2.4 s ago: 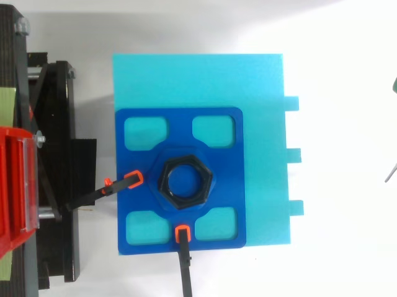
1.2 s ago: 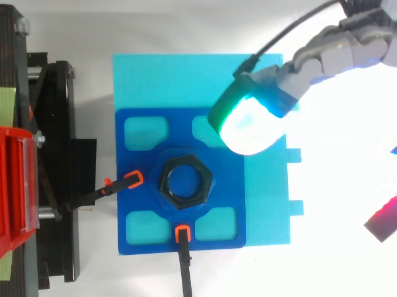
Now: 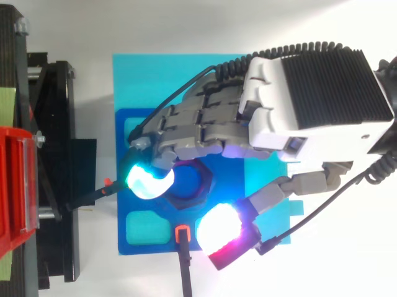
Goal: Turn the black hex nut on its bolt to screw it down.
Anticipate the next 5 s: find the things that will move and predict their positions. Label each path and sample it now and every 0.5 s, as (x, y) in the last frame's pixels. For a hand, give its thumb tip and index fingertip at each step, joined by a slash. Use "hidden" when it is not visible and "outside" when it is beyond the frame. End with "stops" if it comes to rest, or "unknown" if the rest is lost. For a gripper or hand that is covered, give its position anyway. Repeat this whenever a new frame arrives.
five-fingered robot hand: (212, 238)/(148, 186) (195, 242)/(134, 193) (189, 246)/(132, 199) (186, 248)/(136, 201) (179, 258)/(131, 209) (180, 268)/(138, 219) (184, 264)/(147, 217) (185, 252)/(151, 207) (184, 222)/(146, 177) (187, 191)/(150, 146) (180, 229)/(141, 183)

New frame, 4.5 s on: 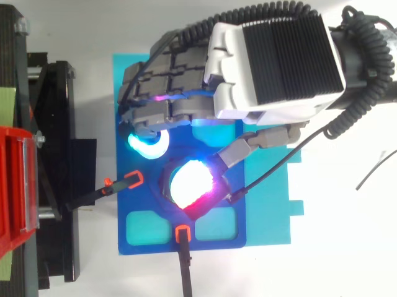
five-fingered robot hand: (187, 191)/(150, 146) (180, 229)/(141, 183) (174, 267)/(132, 220) (170, 278)/(128, 230) (167, 262)/(132, 213) (164, 267)/(136, 217) (167, 249)/(144, 200) (179, 210)/(151, 166) (185, 184)/(154, 139) (169, 242)/(124, 194) (161, 269)/(113, 221)

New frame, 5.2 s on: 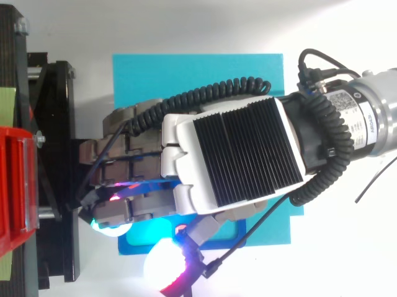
five-fingered robot hand: (161, 271)/(114, 224) (170, 251)/(141, 206) (178, 224)/(150, 181) (189, 192)/(156, 151) (181, 219)/(136, 175) (171, 256)/(124, 211) (173, 262)/(138, 219) (177, 245)/(146, 203) (186, 214)/(150, 172) (195, 185)/(159, 142) (172, 245)/(130, 198)

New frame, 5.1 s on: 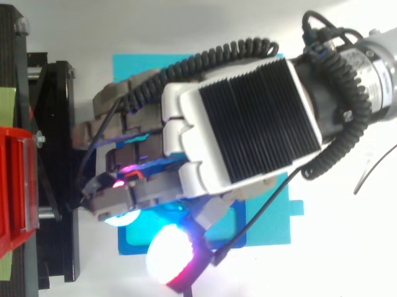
five-fingered robot hand: (166, 261)/(123, 214) (168, 270)/(129, 226) (170, 278)/(135, 238) (173, 259)/(143, 218) (185, 218)/(151, 179) (196, 187)/(157, 148) (177, 244)/(120, 190) (176, 270)/(118, 214) (186, 263)/(143, 223) (192, 252)/(161, 224) (189, 240)/(157, 214)

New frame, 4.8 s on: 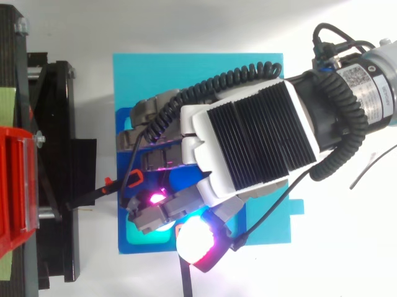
five-fingered robot hand: (192, 245)/(161, 220) (185, 233)/(151, 206) (186, 217)/(146, 182) (187, 200)/(141, 157) (178, 228)/(129, 180) (179, 261)/(128, 213) (181, 270)/(133, 227) (186, 254)/(140, 210) (189, 234)/(143, 191) (192, 223)/(142, 180) (189, 251)/(121, 201)

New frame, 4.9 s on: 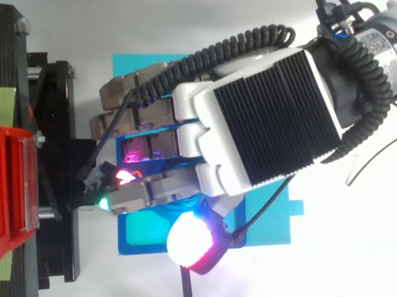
five-fingered robot hand: (185, 246)/(120, 199) (201, 270)/(122, 210) (209, 267)/(125, 209) (212, 246)/(128, 198) (210, 229)/(131, 193) (205, 222)/(135, 197) (205, 220)/(140, 199) (207, 217)/(143, 195) (208, 216)/(144, 195) (215, 226)/(139, 202) (260, 210)/(172, 181)

